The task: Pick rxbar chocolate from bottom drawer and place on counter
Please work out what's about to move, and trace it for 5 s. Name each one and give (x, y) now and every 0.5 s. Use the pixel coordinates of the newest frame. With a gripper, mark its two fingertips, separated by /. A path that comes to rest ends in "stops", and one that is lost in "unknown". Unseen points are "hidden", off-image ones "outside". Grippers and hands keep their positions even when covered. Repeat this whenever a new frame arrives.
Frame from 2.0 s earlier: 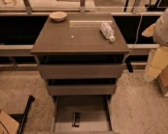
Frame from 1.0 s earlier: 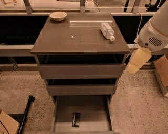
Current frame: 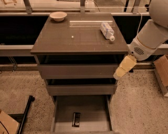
robot gripper: (116, 77)/(133, 52) (107, 81)/(126, 61) (98, 85)/(119, 69) (95, 90)/(116, 76) (94, 89)/(116, 78) (92, 90)/(115, 82) (87, 93)/(112, 90) (86, 95)/(112, 94) (86, 96)/(111, 96) (82, 98)/(107, 101) (75, 103)/(98, 108)

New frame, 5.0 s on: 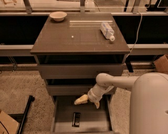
robot gripper: (75, 103)/(98, 108) (74, 104)/(97, 108) (72, 106)/(94, 110) (67, 109)/(89, 111) (64, 111)/(87, 114) (64, 110)/(86, 113) (64, 110)/(86, 114) (64, 110)/(85, 115) (65, 111)/(85, 116) (66, 112)/(86, 117) (66, 112)/(86, 118)

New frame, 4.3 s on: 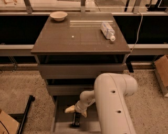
black rxbar chocolate bar: (76, 120) (76, 120) (76, 120) (76, 120) (76, 120) (76, 120) (76, 120) (76, 120) (73, 118) (69, 115) (67, 114)
robot gripper: (66, 111)/(86, 117) (66, 112)/(86, 118) (67, 112)/(86, 118) (67, 113)/(86, 119) (66, 113)/(85, 120) (66, 114)/(84, 120) (65, 114)/(83, 120) (65, 114)/(83, 121) (67, 116)/(81, 121) (70, 118)/(77, 121) (71, 119)/(75, 120)

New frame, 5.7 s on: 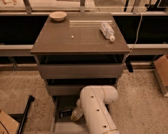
robot gripper: (72, 119)/(73, 120) (69, 115)/(71, 116) (64, 113)/(69, 114) (58, 112)/(69, 114) (55, 112)/(72, 114) (53, 112)/(74, 115) (54, 111)/(73, 115) (55, 109)/(73, 114) (56, 108)/(74, 114) stops

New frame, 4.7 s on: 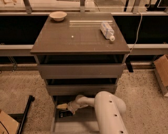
black rxbar chocolate bar: (66, 113) (66, 113) (64, 113) (63, 113) stops
robot gripper: (57, 107)/(74, 114) (57, 107)/(74, 114) (59, 109)/(71, 114) (61, 111)/(68, 114) (62, 114)/(65, 115) stops

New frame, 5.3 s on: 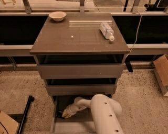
black rxbar chocolate bar: (62, 115) (63, 115) (65, 117) (69, 115) (73, 118) (76, 123) (77, 132) (76, 130) (77, 126) (78, 119) (80, 111)
robot gripper: (63, 116)/(65, 118) (65, 116)/(66, 118) (66, 118)/(68, 119) (70, 116)/(72, 117) (73, 117)/(74, 119) (75, 123)/(77, 124) (77, 131)/(78, 133) (76, 130)/(78, 132) (77, 125)/(78, 127) (79, 117)/(80, 119) (81, 109)/(83, 111)

